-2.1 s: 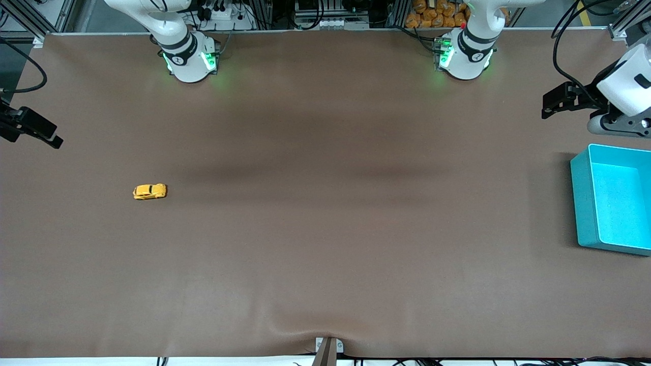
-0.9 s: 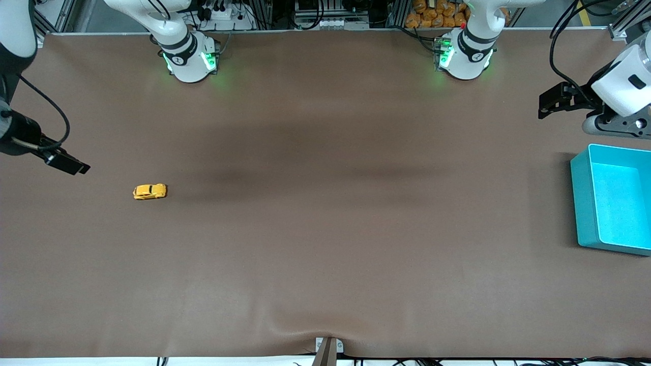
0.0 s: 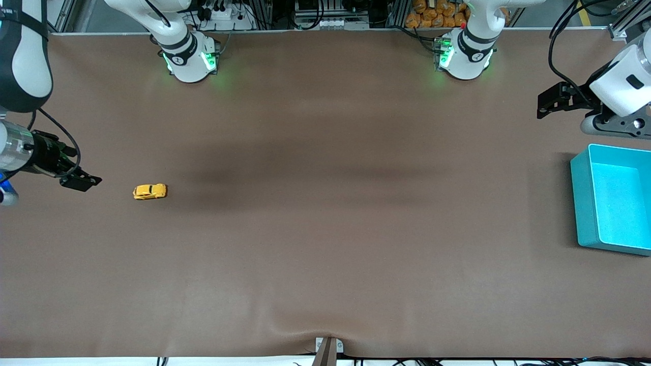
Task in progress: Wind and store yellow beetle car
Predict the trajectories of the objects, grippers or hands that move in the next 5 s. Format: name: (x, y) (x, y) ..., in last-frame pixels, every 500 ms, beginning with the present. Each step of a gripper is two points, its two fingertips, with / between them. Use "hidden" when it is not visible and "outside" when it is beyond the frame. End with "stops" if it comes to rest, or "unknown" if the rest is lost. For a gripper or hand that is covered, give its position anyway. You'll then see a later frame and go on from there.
robot's left gripper: (540, 115)/(584, 120) (540, 115)/(583, 120) (538, 115)/(582, 120) (538, 115)/(582, 120) (538, 115)/(582, 120) (536, 115)/(579, 119) (533, 115)/(576, 119) (533, 115)/(575, 119) (532, 115)/(575, 119) (528, 114)/(570, 118) (522, 116)/(564, 121)
robot's right gripper: (78, 154)/(98, 180) (108, 165)/(115, 196) (129, 172)/(129, 202) (133, 176)/(129, 203) (139, 172)/(135, 198) (146, 178)/(141, 203) (148, 177)/(144, 201) (150, 178)/(147, 197) (150, 180)/(148, 196) (148, 182)/(146, 194) (143, 182)/(140, 194)

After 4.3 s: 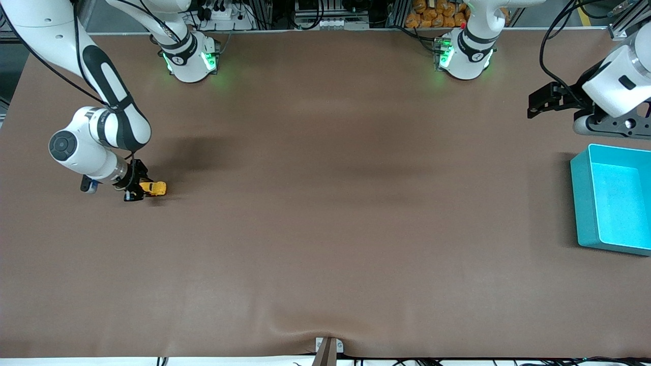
yellow beetle toy car: (151, 189) (147, 189) (144, 189) (140, 189) (133, 189) (125, 189) (116, 188) (112, 188) (112, 188) (125, 189) (138, 191)
robot's right gripper: (150, 182)/(148, 194) (143, 182)/(141, 193) (143, 183)/(140, 194) (141, 183)/(138, 195) (134, 183)/(130, 194) (125, 183)/(122, 194) (115, 183)/(113, 194) (111, 183)/(107, 194) (110, 183)/(106, 194) (110, 183)/(106, 194) (106, 174)/(101, 196)

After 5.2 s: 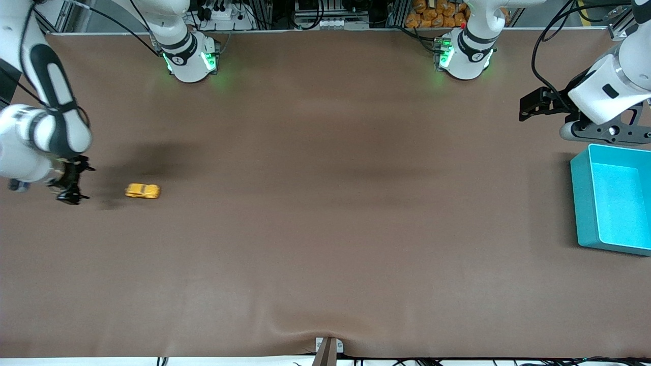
yellow beetle toy car: (142, 191) (220, 193) (298, 195) (364, 197) (369, 197) stops
robot's left gripper: (522, 118)/(564, 122) (522, 118)/(563, 122) (536, 125)/(577, 123) (539, 150)/(572, 138) (486, 165)/(515, 149) (423, 182)/(447, 162) (394, 204)/(412, 180) (377, 210)/(390, 185) (373, 211)/(381, 186) (369, 206)/(374, 182) (370, 211)/(374, 187)
robot's right gripper: (91, 171)/(85, 197) (79, 167)/(81, 196) (81, 161)/(98, 187) (75, 148)/(104, 166) (83, 141)/(113, 157) (78, 139)/(112, 148) (58, 128)/(95, 133) (32, 124)/(69, 127) (33, 127)/(71, 129) (33, 127)/(71, 129) (38, 129)/(79, 131)

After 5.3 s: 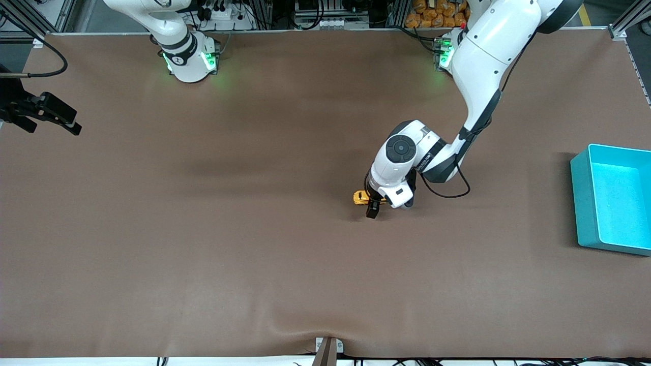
yellow beetle toy car: (370, 197) (367, 200) (391, 211) (427, 217) (474, 216) (523, 210) (570, 200) (597, 195) (615, 192) (620, 194) (625, 196)
robot's left gripper: (369, 212)/(373, 188) (367, 206)/(369, 194) (382, 216)/(384, 204) (428, 227)/(431, 213) (476, 224)/(481, 210) (520, 217)/(527, 205) (566, 206)/(577, 197) (595, 194)/(609, 189) (609, 197)/(624, 195) (617, 193)/(631, 193) (619, 196)/(634, 197)

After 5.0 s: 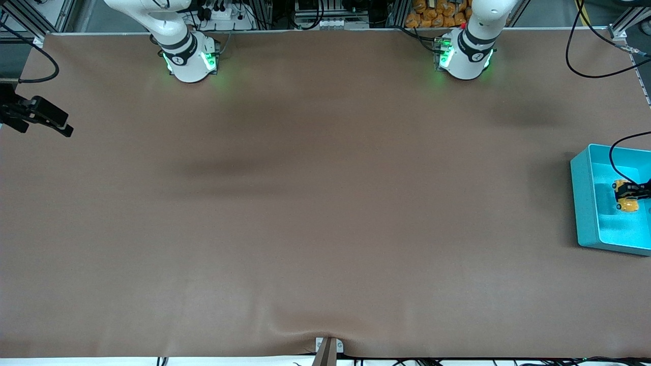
robot's left gripper: (619, 196)/(634, 197) (611, 200)/(625, 201) (615, 202)/(645, 204) (630, 203)/outside (606, 204)/(644, 205) (590, 198)/(630, 197) (579, 174)/(621, 171) (561, 126)/(606, 127) (549, 108)/(594, 111) (541, 113)/(584, 116) (547, 115)/(591, 117)

